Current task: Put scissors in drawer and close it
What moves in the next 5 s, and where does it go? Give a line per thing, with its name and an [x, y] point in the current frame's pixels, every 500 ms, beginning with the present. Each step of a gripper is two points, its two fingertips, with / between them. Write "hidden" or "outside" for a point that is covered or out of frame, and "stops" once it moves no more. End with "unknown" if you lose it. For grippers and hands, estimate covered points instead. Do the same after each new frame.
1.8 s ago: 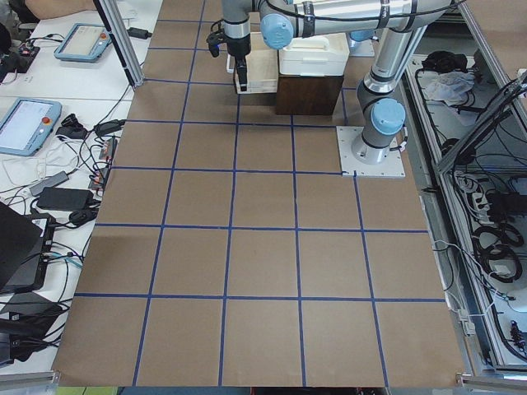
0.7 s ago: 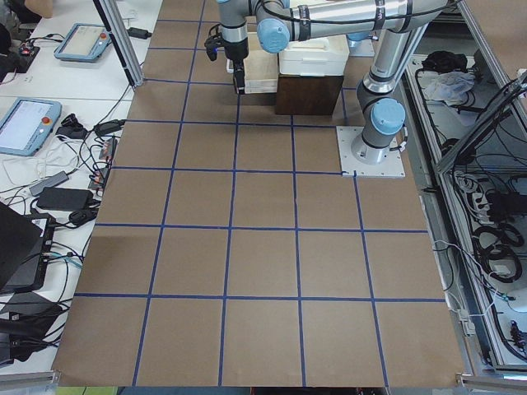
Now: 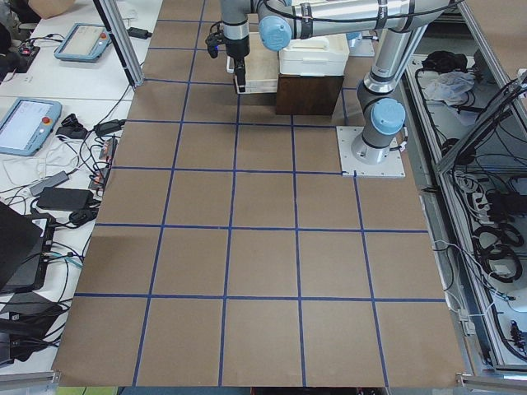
robot's left gripper: [243, 93]/[240, 77] [243, 91]/[241, 75] [243, 90]/[241, 74] [248, 87]/[245, 71] [249, 86]/[247, 70] [250, 83]/[247, 67] stops
robot's right gripper: outside outside [223, 4]/[238, 1] [221, 4]/[235, 2] [220, 8]/[234, 6] [221, 10]/[234, 9] [223, 11]/[233, 10] [225, 12]/[230, 11] [224, 11]/[230, 10] [223, 3]/[229, 3] outside

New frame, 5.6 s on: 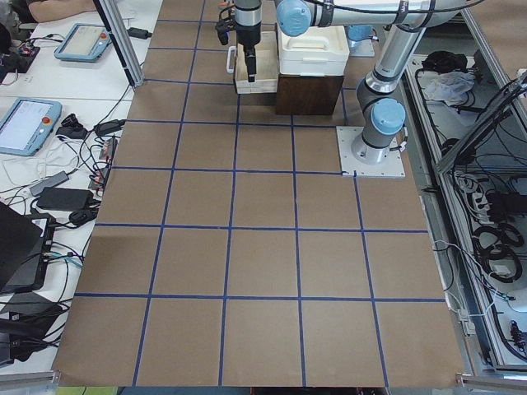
orange-handled scissors: hidden hidden hidden [240, 43] [246, 52] [249, 54] [251, 57] [254, 59] [257, 61] [257, 63] [258, 65]
robot's left gripper: [252, 82]/[249, 67] [252, 83]/[248, 67] [251, 83]/[248, 67] [252, 83]/[249, 68] [253, 84]/[250, 69] [249, 84]/[246, 69] [246, 85]/[243, 70] [241, 77]/[240, 61] [241, 74]/[241, 57] stops
robot's right gripper: [224, 1]/[231, 2] [229, 17]/[237, 18] [235, 35]/[243, 36] [241, 47]/[249, 48] [245, 51]/[253, 51] [248, 54]/[256, 55] [250, 55]/[258, 56] [252, 58]/[260, 58] [255, 59]/[262, 59] [253, 59]/[262, 59] [248, 57]/[258, 57]

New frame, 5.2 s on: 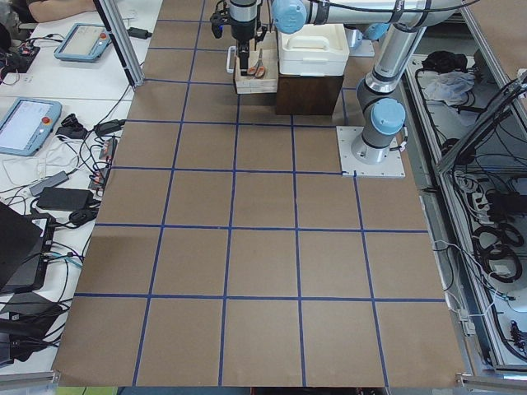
robot's left gripper: [244, 76]/[244, 59] [238, 76]/[237, 59] [225, 70]/[226, 53] [211, 67]/[215, 51] [207, 74]/[209, 59] [211, 83]/[210, 68] [219, 85]/[218, 71] [222, 84]/[220, 69] [226, 81]/[224, 67] [230, 80]/[227, 67] [233, 79]/[230, 65]
robot's right gripper: [244, 52]/[255, 53] [234, 29]/[246, 30] [228, 5]/[239, 5] outside outside outside outside outside outside stops

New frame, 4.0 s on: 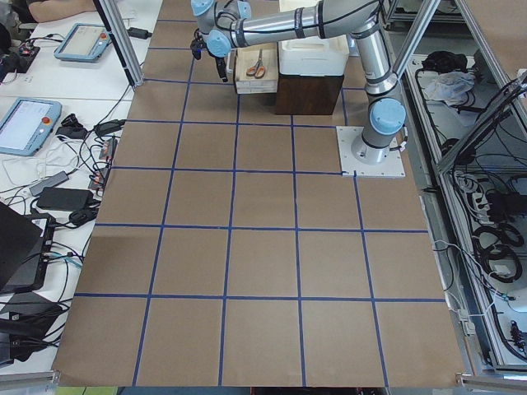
wooden drawer with white handle: [256, 63] [259, 63] [262, 63] [265, 63] [269, 63] [276, 63] [284, 63] [287, 63] [291, 63] stops
robot's left gripper: [226, 82]/[224, 67] [230, 80]/[227, 67] [233, 79]/[230, 65] [237, 78]/[235, 65] [243, 79]/[240, 66] [252, 80]/[249, 67] [257, 80]/[254, 68] [260, 79]/[257, 67] [264, 80]/[260, 68] [266, 80]/[262, 68] [270, 79]/[265, 68]

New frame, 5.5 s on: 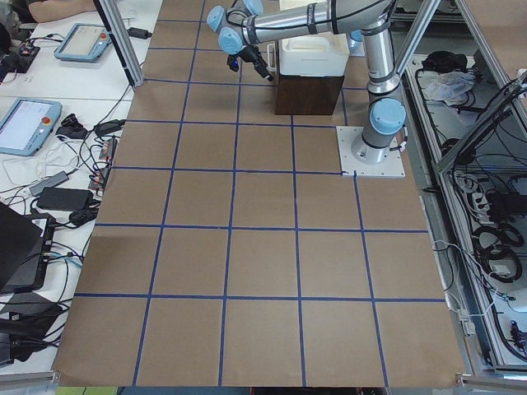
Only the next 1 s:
robot's left gripper: [272, 80]/[268, 69] [265, 78]/[261, 67] [238, 74]/[231, 60]

